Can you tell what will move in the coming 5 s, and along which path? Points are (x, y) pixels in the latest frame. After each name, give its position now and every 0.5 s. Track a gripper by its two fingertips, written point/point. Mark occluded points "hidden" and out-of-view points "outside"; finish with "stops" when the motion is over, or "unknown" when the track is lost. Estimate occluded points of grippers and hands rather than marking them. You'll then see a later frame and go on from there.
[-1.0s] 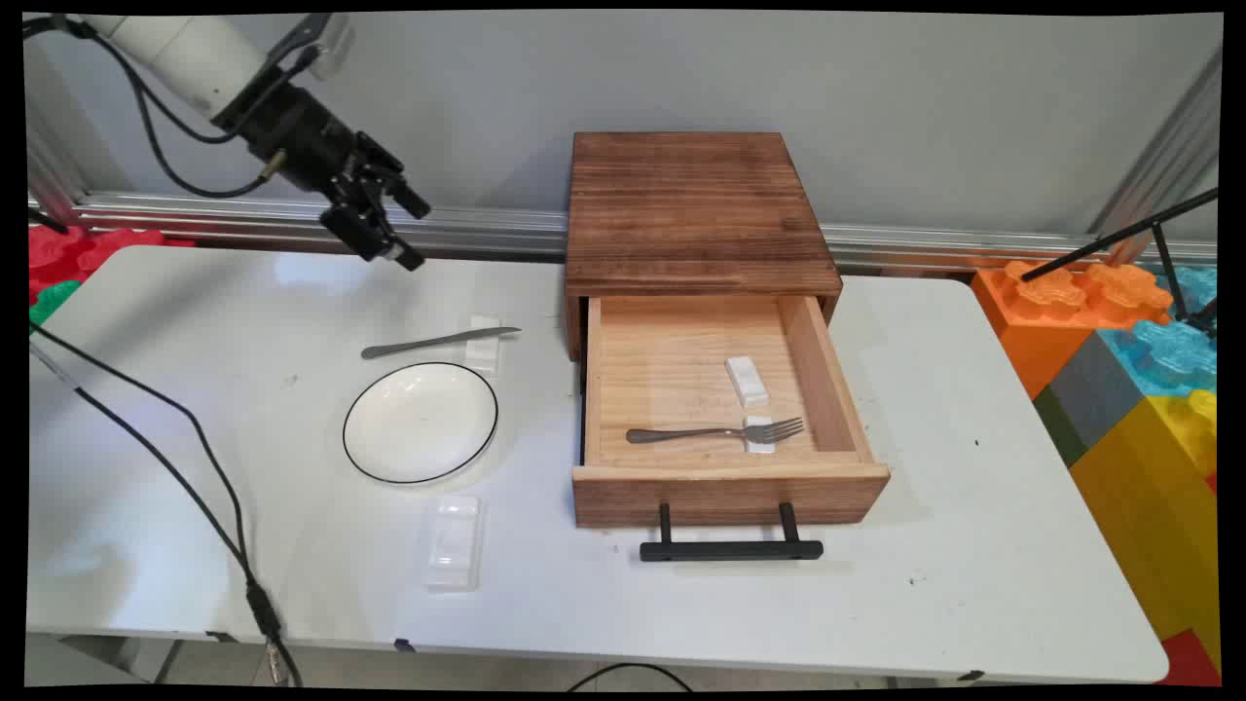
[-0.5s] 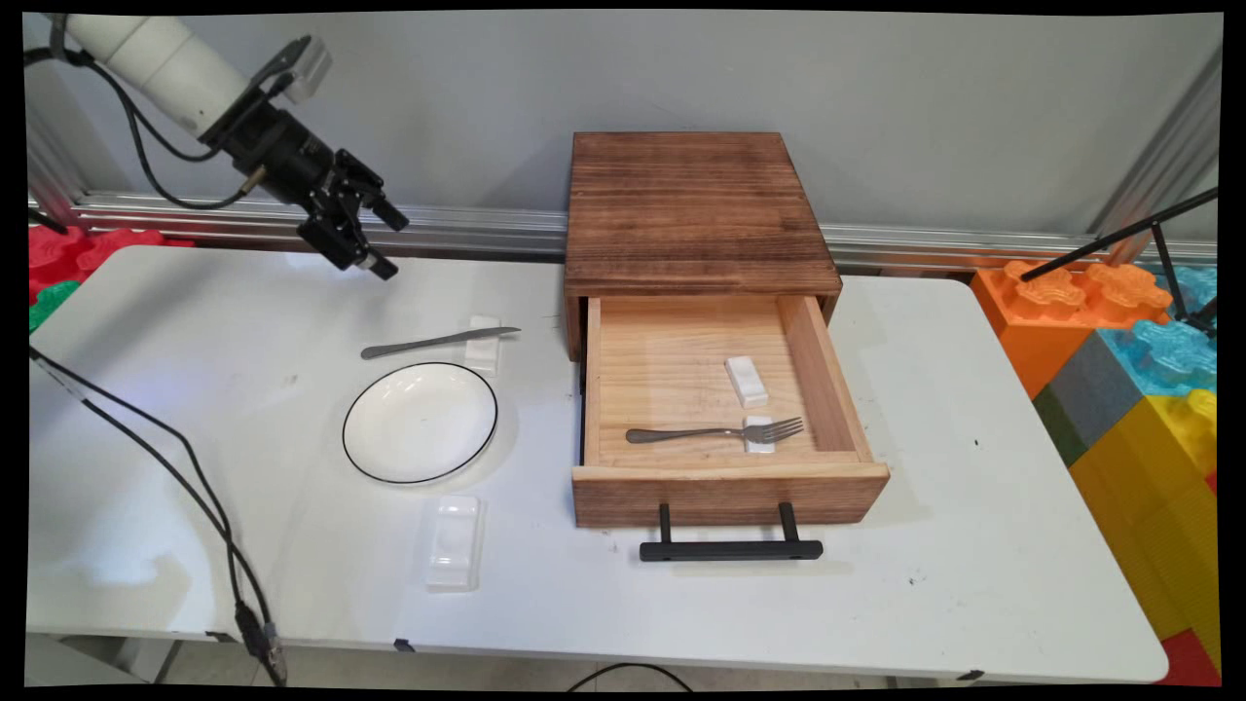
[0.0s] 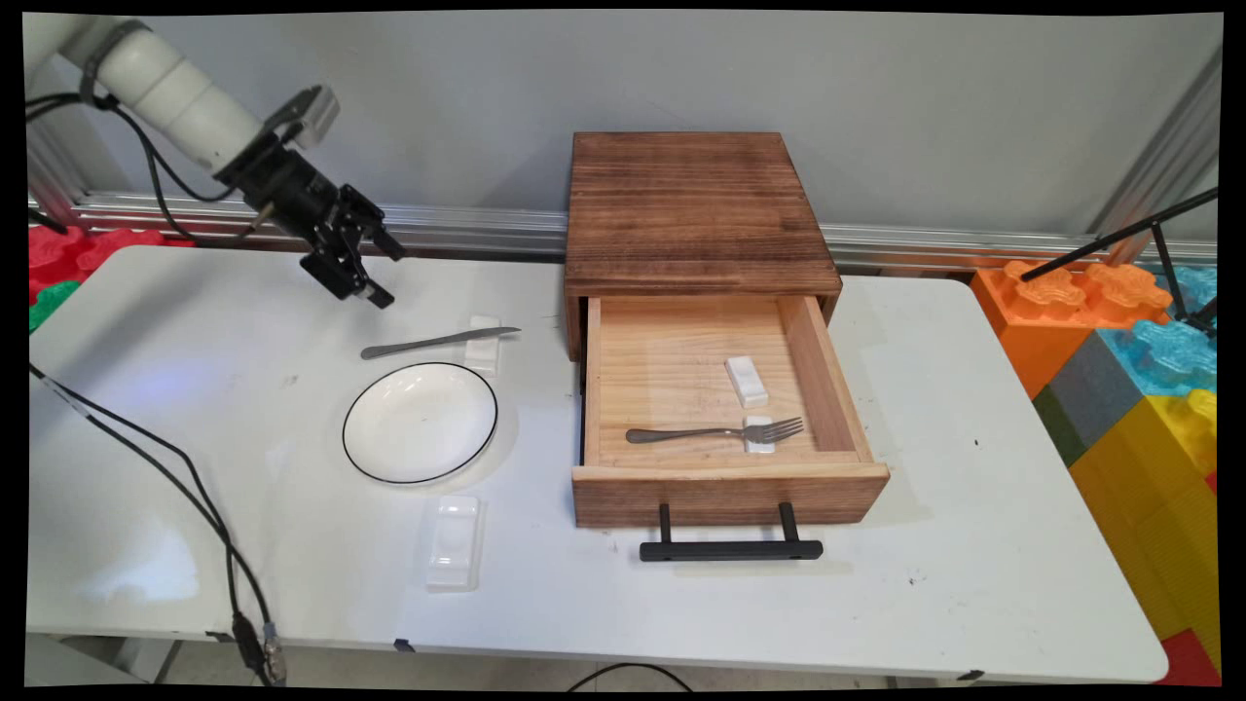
silver table knife: (440, 341) (440, 341) (440, 341) (440, 341) (440, 341) (440, 341) (440, 339) (433, 319) (427, 282) (452, 250) (519, 255)
robot gripper: (387, 302)/(399, 255) (406, 326)/(417, 277) (418, 339)/(429, 291) (429, 351)/(440, 304) (433, 356)/(445, 312) (442, 352)/(449, 328) (442, 349)/(444, 337) (435, 328)/(438, 317) (431, 293)/(436, 281) (456, 263)/(461, 251) (523, 271)/(527, 257)

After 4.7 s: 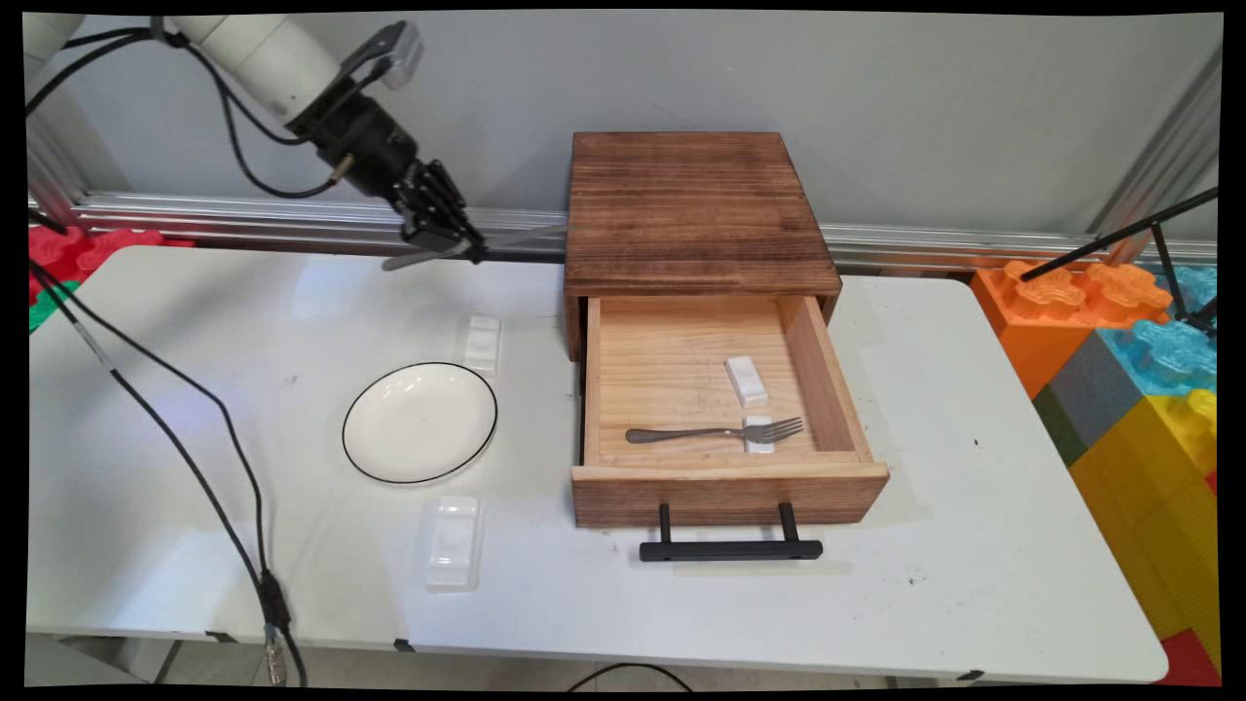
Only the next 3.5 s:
silver table knife: (473, 245) (560, 264) (642, 284) (692, 312) (711, 341) (713, 359) (712, 371) (713, 374)
robot gripper: (479, 261)/(483, 247) (561, 280)/(565, 266) (641, 300)/(644, 286) (694, 327)/(695, 313) (713, 355)/(713, 341) (713, 372)/(713, 358) (711, 383)/(711, 369) (711, 386)/(711, 372)

